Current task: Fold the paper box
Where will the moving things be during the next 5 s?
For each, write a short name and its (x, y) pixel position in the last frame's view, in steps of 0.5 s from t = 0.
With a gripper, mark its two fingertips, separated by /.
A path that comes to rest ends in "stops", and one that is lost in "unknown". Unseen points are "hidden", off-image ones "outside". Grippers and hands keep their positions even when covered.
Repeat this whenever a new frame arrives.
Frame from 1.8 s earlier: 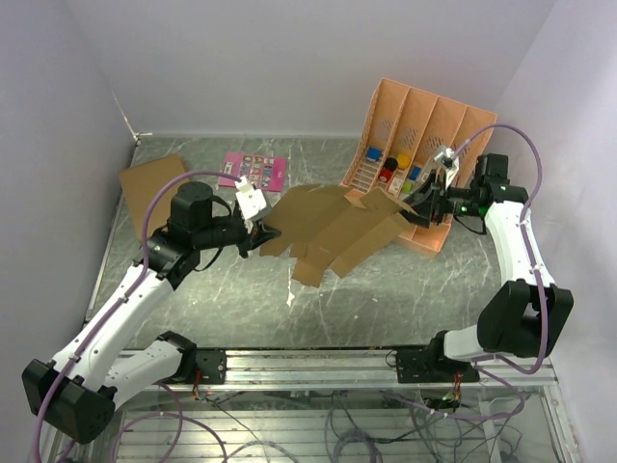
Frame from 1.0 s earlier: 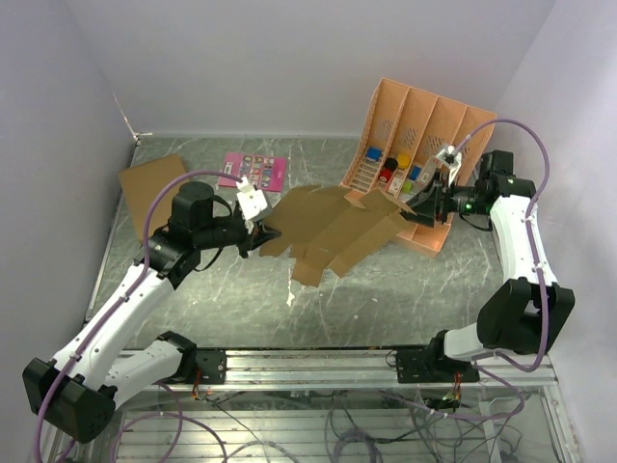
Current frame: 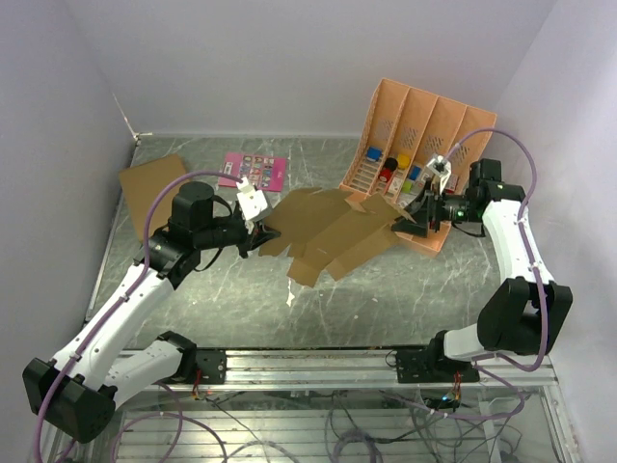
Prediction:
brown cardboard box blank: (331, 230) (331, 224) (331, 223) (330, 223) (334, 223) (334, 225) (334, 224) (333, 221) stops
robot's right gripper: (392, 227)/(394, 218) (386, 231)/(388, 226) (420, 232)/(428, 222) (410, 207)/(413, 202) (398, 212)/(400, 205) (397, 217)/(400, 209) (400, 213)/(404, 204) (393, 220)/(397, 211) (389, 221)/(392, 214) (421, 228)/(428, 218) (417, 201)/(421, 193)

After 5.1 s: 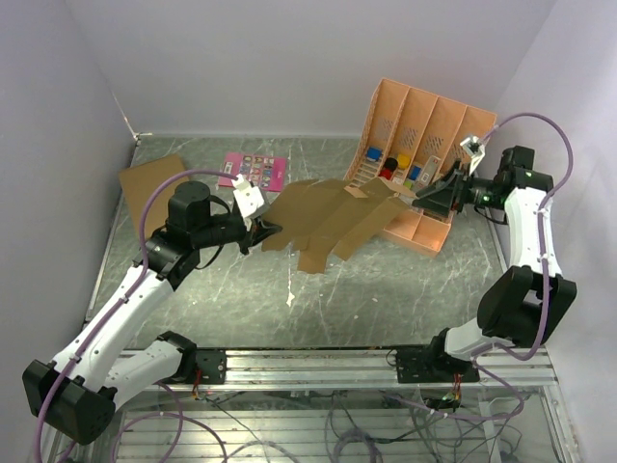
robot's right gripper: (413, 201)/(416, 194) (396, 213)/(398, 204) (399, 212)/(403, 203) (400, 215)/(404, 206) (397, 217)/(400, 211) (394, 215)/(397, 210) (393, 211)/(396, 204) (400, 210)/(405, 195) (427, 203)/(432, 192) (402, 213)/(404, 205) (394, 223)/(396, 211)

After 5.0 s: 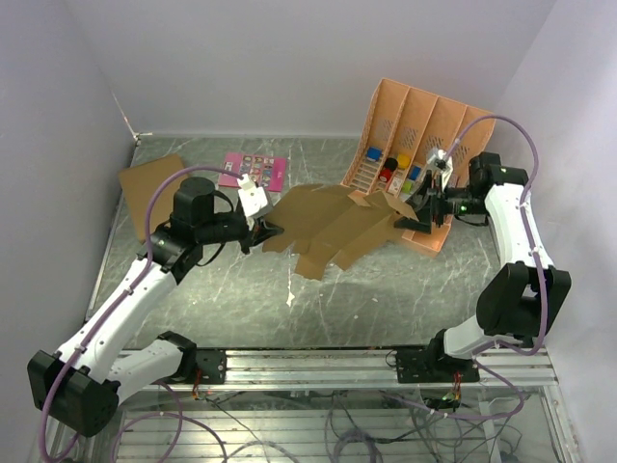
brown cardboard box blank: (334, 224) (333, 222) (333, 220) (331, 215) (331, 218) (331, 221) (331, 219) (332, 218) (333, 210) (331, 193) (323, 181)
robot's left gripper: (283, 230)/(283, 230) (285, 230)/(285, 230) (285, 230)/(285, 230) (277, 222)/(277, 222) (276, 222)/(276, 222) (278, 223)/(278, 223) (280, 224)/(280, 224) (281, 223)/(281, 223) (283, 219)/(283, 219) (284, 215)/(284, 215) (283, 208)/(283, 208)
robot's right gripper: (394, 223)/(396, 211) (391, 223)/(391, 215) (389, 223)/(389, 213) (398, 229)/(401, 209) (419, 201)/(423, 193) (397, 219)/(398, 210) (393, 220)/(394, 213) (391, 219)/(391, 218) (392, 225)/(392, 210) (394, 220)/(394, 200) (407, 207)/(421, 186)

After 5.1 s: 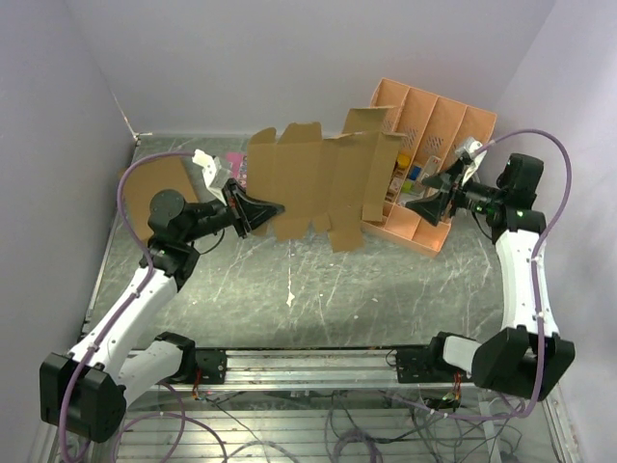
brown cardboard box blank: (322, 179) (319, 176) (317, 172) (317, 170) (318, 168) (320, 168) (323, 169) (327, 170) (331, 171) (328, 172) (326, 173)
robot's left gripper: (282, 207)/(282, 207) (280, 206)/(280, 206) (280, 205)/(280, 205) (286, 198)/(286, 198) (306, 201)/(306, 201) (280, 193)/(280, 193) stops
robot's right gripper: (406, 203)/(421, 181) (392, 185)/(405, 167) (384, 172)/(389, 164) (381, 155)/(382, 154) (363, 169)/(364, 168) (393, 183)/(399, 167) (429, 140)/(431, 137) (404, 169)/(406, 162) (382, 179)/(383, 167) (386, 189)/(388, 171) (386, 204)/(388, 178)

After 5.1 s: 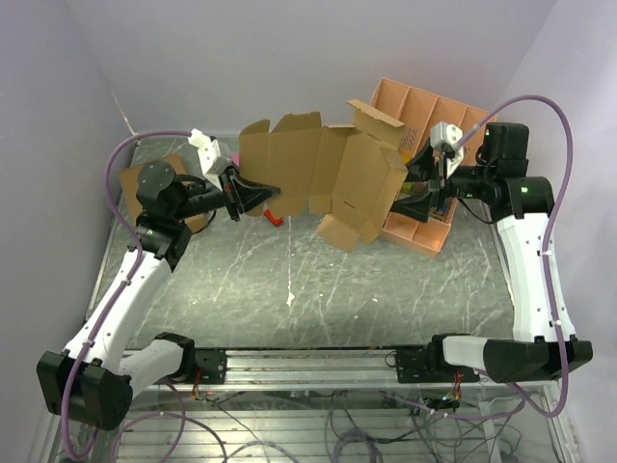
robot's right gripper: (384, 206)/(386, 179) (377, 204)/(379, 176) (375, 198)/(381, 170) (377, 212)/(382, 180) (372, 206)/(375, 178) (373, 212)/(376, 181) (373, 211)/(374, 183) (375, 217)/(378, 186) (378, 217)/(381, 191) (383, 215)/(384, 192) (389, 220)/(388, 202)

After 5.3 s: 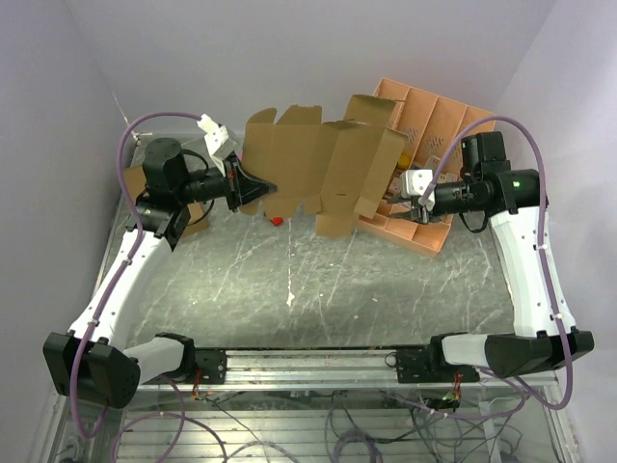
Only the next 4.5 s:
robot's right gripper: (387, 215)/(387, 204) (404, 198)/(405, 197) (385, 182)/(386, 179) (379, 195)/(381, 177) (374, 215)/(374, 188) (370, 214)/(370, 185) (363, 216)/(362, 188) (364, 221)/(362, 191) (359, 208)/(360, 190) (360, 194)/(360, 193)

